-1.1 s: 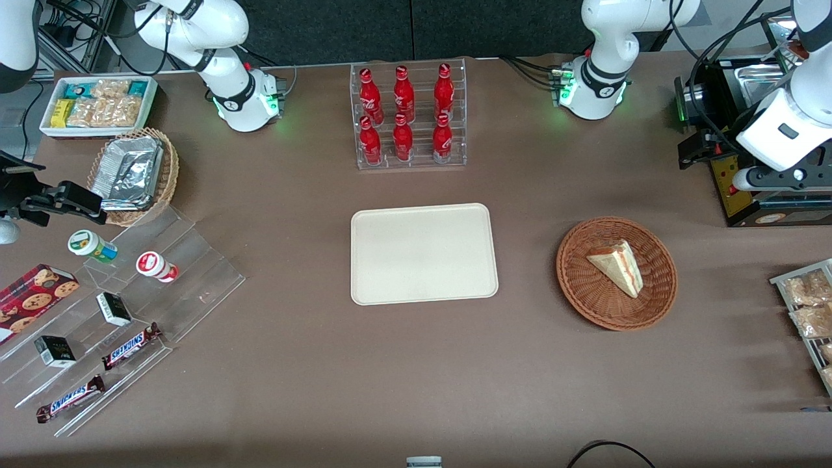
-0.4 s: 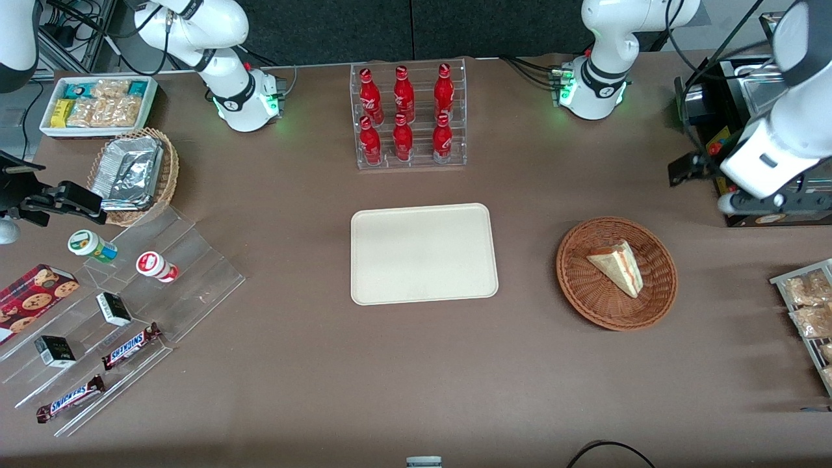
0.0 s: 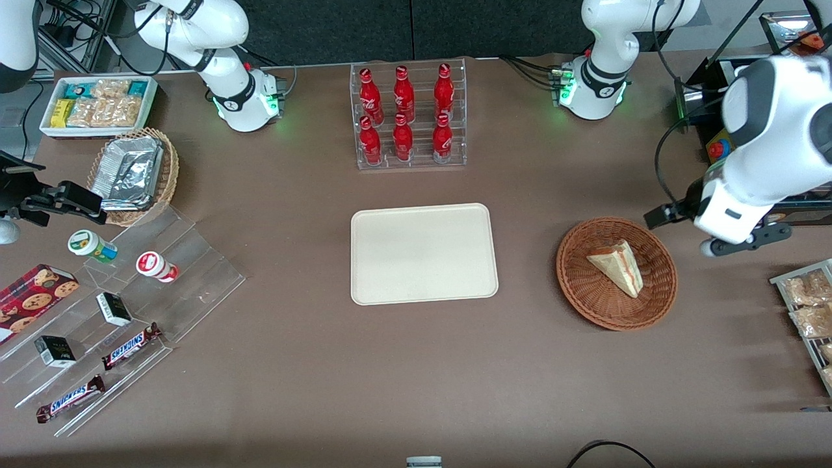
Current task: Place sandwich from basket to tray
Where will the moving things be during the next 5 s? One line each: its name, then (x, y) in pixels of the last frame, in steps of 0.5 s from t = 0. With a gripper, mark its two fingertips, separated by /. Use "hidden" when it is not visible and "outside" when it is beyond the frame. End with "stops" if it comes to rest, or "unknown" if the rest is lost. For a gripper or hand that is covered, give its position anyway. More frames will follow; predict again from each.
triangular sandwich: (619, 266) (619, 266) (619, 268) (619, 272) (618, 269) (613, 259) (562, 258) (491, 258) (442, 255) (427, 256) (428, 259)
gripper: (650, 225)/(693, 213) (624, 256)/(653, 233) (613, 261)/(637, 237) (605, 268)/(628, 245) (610, 260)/(619, 251) (612, 244)/(619, 240) (560, 237)/(567, 235) (483, 236)/(490, 235) (434, 237)/(441, 237) (425, 240)/(431, 240) (425, 242)/(431, 241)

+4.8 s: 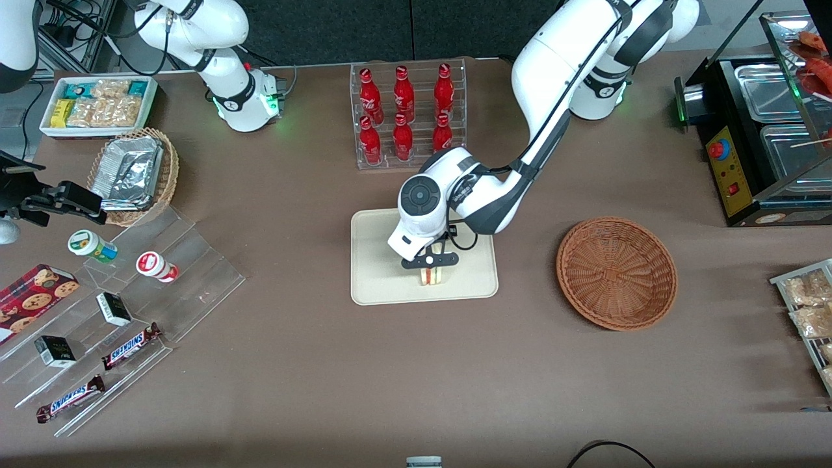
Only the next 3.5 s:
gripper: (427, 242)/(433, 242) (423, 244)/(432, 243) (412, 245)/(443, 242) (430, 249)/(466, 243) (515, 274)/(555, 264) (571, 264)/(615, 258) (630, 236)/(677, 237) (667, 179)/(720, 180)

